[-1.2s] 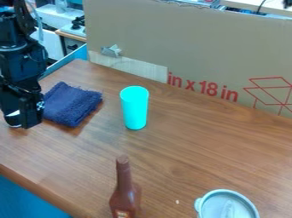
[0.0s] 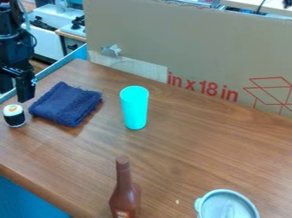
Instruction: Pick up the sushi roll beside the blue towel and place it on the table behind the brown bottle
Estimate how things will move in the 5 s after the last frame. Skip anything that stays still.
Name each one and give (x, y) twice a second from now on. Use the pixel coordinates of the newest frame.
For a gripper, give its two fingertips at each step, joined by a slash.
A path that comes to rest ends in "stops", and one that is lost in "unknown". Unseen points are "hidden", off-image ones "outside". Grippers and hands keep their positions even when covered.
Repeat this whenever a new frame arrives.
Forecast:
black and white sushi roll: (14, 116) (14, 116) (14, 116) (13, 116) (14, 96) (53, 104) (121, 132) (124, 147) (113, 156) stops
black robot gripper: (5, 92)/(26, 100) (1, 101)/(20, 110) (0, 115)/(18, 125) (2, 122)/(17, 130) (3, 103)/(18, 110) (43, 110)/(59, 119) (110, 137)/(125, 148) (113, 152)/(128, 163) (102, 161)/(116, 172) (95, 151)/(115, 167) (91, 144)/(115, 164)

